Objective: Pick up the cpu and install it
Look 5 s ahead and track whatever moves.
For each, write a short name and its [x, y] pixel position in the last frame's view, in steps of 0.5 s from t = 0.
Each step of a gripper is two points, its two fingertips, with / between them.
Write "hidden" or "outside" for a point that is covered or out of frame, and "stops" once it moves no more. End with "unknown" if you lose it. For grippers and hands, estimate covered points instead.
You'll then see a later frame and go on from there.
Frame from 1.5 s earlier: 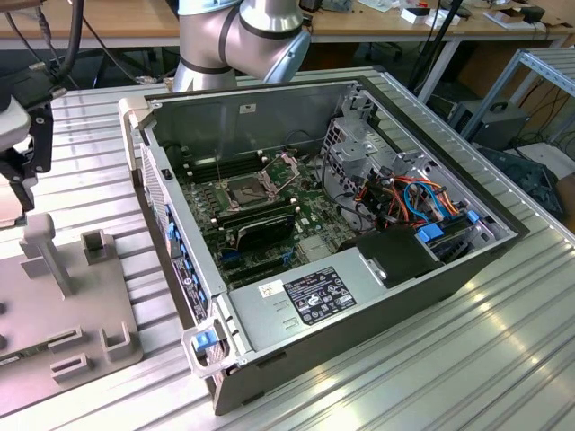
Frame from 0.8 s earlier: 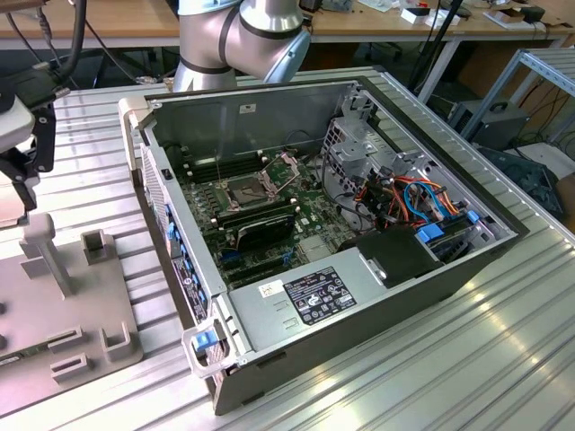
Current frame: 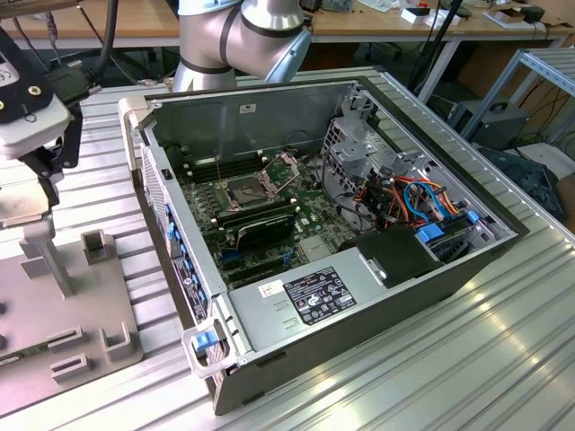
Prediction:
silver square CPU chip: [22, 201] [37, 199] [51, 198] [69, 194] [84, 191] [99, 189] [113, 186] [128, 184] [143, 181] [151, 179] [163, 177]
gripper: [56, 201]/outside [71, 198]/[18, 210] [83, 196]/[31, 207] [95, 193]/[43, 204] [113, 190]/[63, 200] [127, 186]/[80, 197] [144, 183]/[98, 193] [157, 180]/[112, 190] [167, 178]/[124, 187] [175, 176]/[133, 186] [185, 174]/[143, 183]

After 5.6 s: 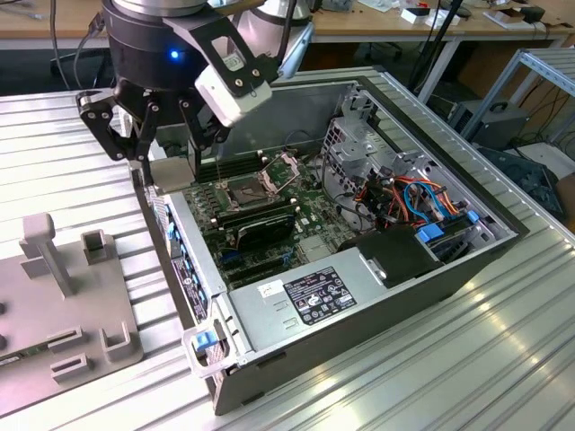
silver square CPU chip: [172, 175] [180, 173] [187, 172] [195, 170] [203, 168] [207, 168] [209, 167] [211, 167] [214, 166] [223, 164] [233, 162]
gripper: [194, 173]/[153, 181] [201, 171]/[161, 180] [209, 169]/[169, 178] [217, 168]/[178, 176] [223, 167]/[185, 175] [228, 165]/[191, 173] [229, 165]/[192, 173] [229, 165]/[192, 173] [231, 165]/[194, 173] [239, 163]/[202, 171] [250, 161]/[214, 169]

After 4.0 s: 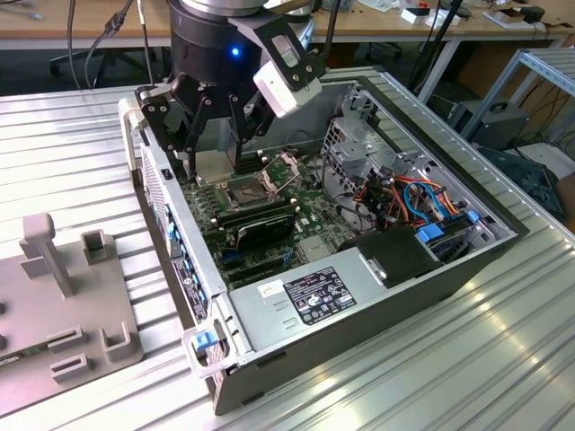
silver square CPU chip: [214, 166] [223, 164] [233, 162] [243, 161] [252, 159] [257, 158] [260, 157] [262, 157] stops
gripper: [231, 165]/[194, 173] [239, 163]/[202, 171] [250, 161]/[214, 169] [263, 159]/[229, 166] [270, 157]/[236, 164] [273, 157]/[240, 164] [275, 156]/[242, 163] [277, 156]/[244, 163] stops

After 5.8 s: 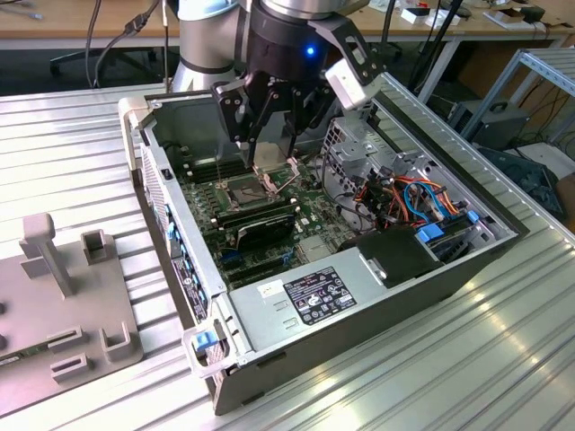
gripper: [283, 155]/[250, 162] [288, 154]/[256, 161] [289, 153]/[258, 160] [289, 152]/[258, 159] [289, 153]/[258, 159] [289, 153]/[258, 159] [288, 152]/[257, 158] [286, 149]/[255, 155] [284, 146]/[253, 152] stops

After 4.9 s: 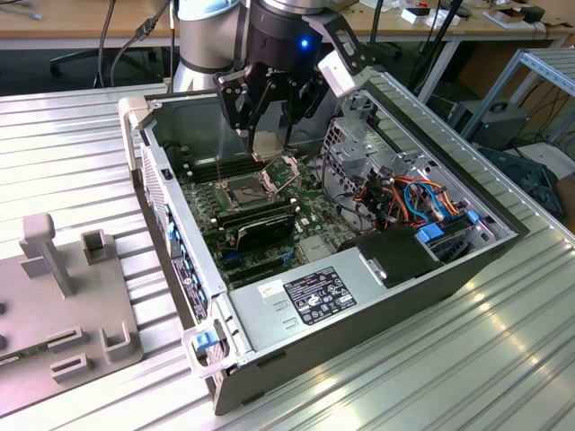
silver square CPU chip: [267, 145] [267, 149] [268, 152] [268, 155] [268, 158] [267, 159] [264, 159] [260, 159] [257, 159] stops
gripper: [280, 143]/[250, 149] [280, 144]/[249, 150] [278, 150]/[248, 157] [280, 154]/[251, 161] [281, 156]/[253, 162] [280, 158]/[253, 164] [276, 157]/[249, 163] [270, 155]/[244, 161] [267, 156]/[242, 162] stops

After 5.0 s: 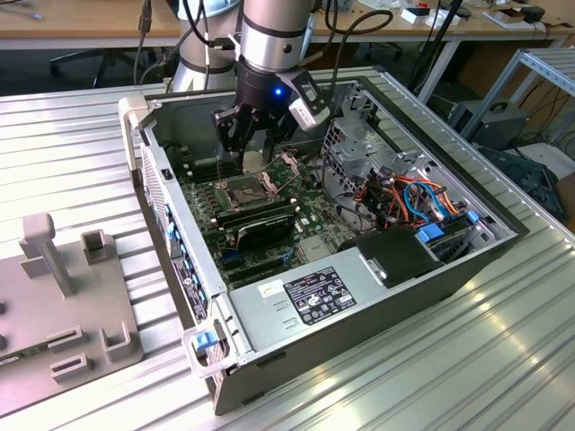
silver square CPU chip: [254, 162] [255, 167] [255, 171] [255, 175] [254, 175] [254, 175] [253, 174] stops
gripper: [265, 160]/[241, 165] [266, 165]/[241, 170] [266, 168]/[242, 173] [265, 171]/[242, 177] [264, 172]/[240, 177] [263, 172]/[240, 178] [264, 169]/[240, 175] stops

